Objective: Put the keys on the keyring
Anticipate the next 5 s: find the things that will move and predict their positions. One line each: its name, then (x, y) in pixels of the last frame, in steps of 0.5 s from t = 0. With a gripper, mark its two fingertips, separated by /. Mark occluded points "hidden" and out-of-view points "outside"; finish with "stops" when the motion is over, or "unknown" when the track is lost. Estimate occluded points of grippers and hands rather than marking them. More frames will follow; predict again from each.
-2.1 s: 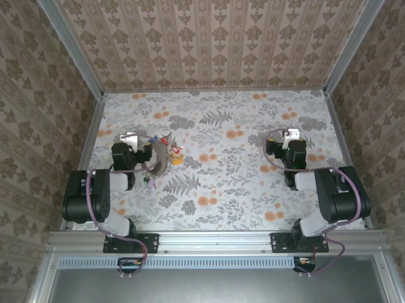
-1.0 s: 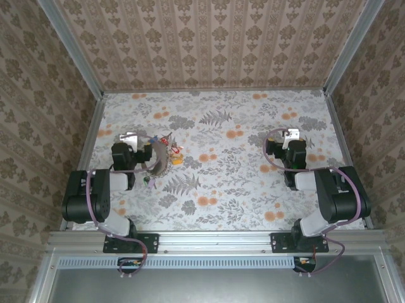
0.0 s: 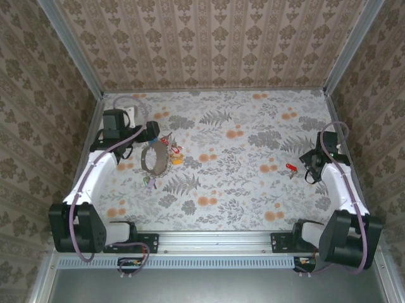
large metal keyring with tagged keys: (159, 157) (159, 157) (159, 157) (159, 157) (159, 157) (159, 157) (159, 157) (159, 157) (163, 158) (187, 166) (186, 167)
key with red tag: (292, 169) (292, 169) (289, 169) (281, 170) (278, 168) (278, 167) (278, 166) (278, 166) (278, 166) (278, 166) hidden
robot's left gripper: (135, 130)/(155, 127) (141, 136)/(163, 137) (142, 138)/(165, 140) (145, 141)/(167, 143) (148, 142)/(170, 147) (154, 143)/(175, 150) (156, 152)/(176, 155) (153, 163)/(171, 158) (159, 164)/(174, 158) (191, 173)/(205, 168) (168, 161)/(180, 152)
robot's right gripper: (306, 161)/(315, 172) (297, 161)/(303, 169) (288, 161)/(298, 172) (271, 164)/(283, 174) (256, 158)/(269, 165) (280, 158)/(288, 163) (278, 161)/(286, 165) (274, 163)/(281, 167) (269, 159)/(277, 162) (244, 162)/(251, 162) (223, 179)/(225, 169)

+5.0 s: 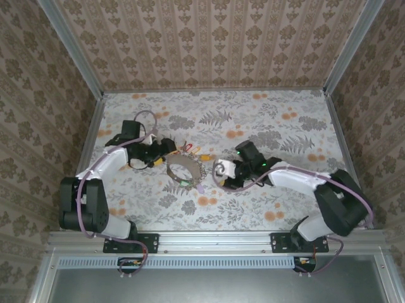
large metal keyring with tagged keys: (186, 167) (186, 167) (184, 168) (184, 168) (183, 168) (182, 168) (181, 168) (183, 168) (194, 173) (200, 177) (198, 177)
robot's left gripper: (165, 160)/(177, 151) (158, 163)/(170, 154) (156, 162)/(169, 154) (156, 161)/(168, 153) (156, 162)/(168, 153) (156, 162)/(168, 153) (156, 162)/(168, 154) (157, 145)/(169, 144) (176, 146)/(182, 159) (192, 158)/(193, 169) (196, 164)/(196, 171)
robot's right gripper: (220, 183)/(221, 172) (207, 178)/(206, 165) (205, 173)/(204, 165) (203, 170)/(203, 164) (203, 168)/(202, 164) (202, 168)/(202, 165) (200, 166)/(200, 165) (201, 165)/(201, 165) (201, 163)/(201, 162) (202, 167)/(202, 166) (201, 167)/(201, 166)

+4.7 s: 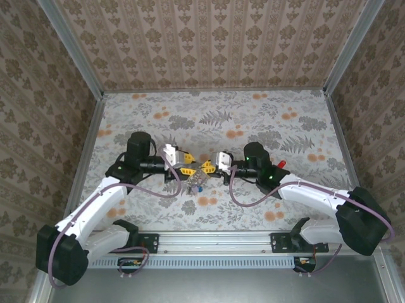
large metal keyring with tagged keys: (197, 176) (198, 177) (199, 178) (199, 178) (200, 178) (201, 179) (201, 179) (201, 179) (200, 179) (203, 180) (205, 180)
robot's left gripper: (195, 162)/(195, 171) (196, 165)/(197, 170) (197, 162)/(197, 168) (197, 163)/(197, 167) (197, 165)/(197, 166) (198, 166)/(198, 166) (198, 164)/(198, 168) (199, 163)/(199, 168) (197, 164)/(197, 164) (199, 171)/(199, 171) (199, 170)/(199, 170)
robot's right gripper: (202, 168)/(202, 168) (201, 167)/(201, 167) (199, 165)/(199, 165) (198, 165)/(198, 165) (199, 165)/(199, 164) (199, 166)/(200, 161) (200, 165)/(200, 165) (201, 165)/(201, 165) (203, 168)/(204, 161) (211, 174)/(213, 162) (212, 174)/(213, 166)

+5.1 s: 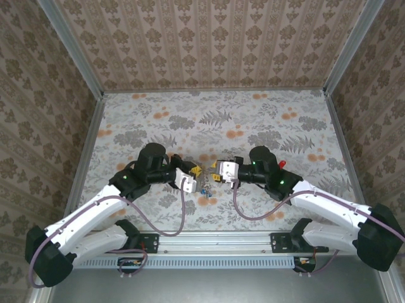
robot's left gripper: (200, 170)/(200, 170) (202, 169)/(202, 169) (203, 169)/(203, 169) (203, 168)/(203, 168) (203, 169)/(203, 169) (203, 169)/(203, 169) (204, 169)/(204, 169) (202, 159)/(203, 173) (199, 153)/(200, 167) (200, 158)/(201, 170) (203, 160)/(203, 170)
robot's right gripper: (211, 174)/(212, 167) (209, 175)/(210, 168) (210, 176)/(211, 169) (210, 176)/(211, 168) (213, 174)/(214, 169) (210, 171)/(210, 165) (207, 171)/(207, 166) (208, 167)/(208, 167) (210, 164)/(210, 164) (209, 167)/(209, 166) (208, 169)/(208, 168)

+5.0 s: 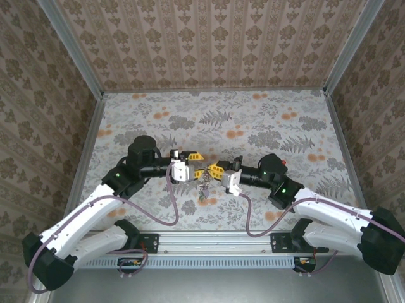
large metal keyring with tagged keys: (204, 181) (204, 181) (204, 181) (204, 179) (203, 175) (203, 171) stops
robot's left gripper: (203, 160)/(203, 170) (204, 161)/(204, 170) (205, 166)/(205, 167) (203, 164)/(203, 164) (201, 155)/(201, 155) stops
robot's right gripper: (208, 169)/(208, 168) (206, 169)/(206, 168) (206, 167)/(206, 167) (210, 170)/(212, 162) (214, 179)/(215, 172) (209, 173)/(210, 168) (210, 172)/(211, 166) (209, 177)/(210, 172) (208, 173)/(209, 168) stops

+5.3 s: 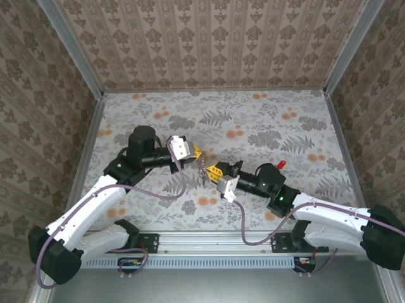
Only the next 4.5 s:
large metal keyring with tagged keys: (202, 168) (207, 176) (214, 179) (210, 174) (208, 175) (209, 175) (210, 175) (211, 181) (213, 180) (212, 171)
robot's left gripper: (200, 152)/(200, 152) (199, 154)/(199, 154) (195, 155)/(197, 167) (201, 158)/(202, 167) (206, 162)/(207, 169) (203, 156)/(205, 167) (206, 154)/(208, 163) (206, 159)/(207, 162) (207, 160)/(208, 169) (199, 157)/(203, 170)
robot's right gripper: (207, 170)/(207, 168) (208, 168)/(208, 168) (213, 163)/(214, 162) (212, 159)/(212, 159) (210, 158)/(211, 158) (210, 157)/(210, 157) (211, 158)/(211, 157) stops

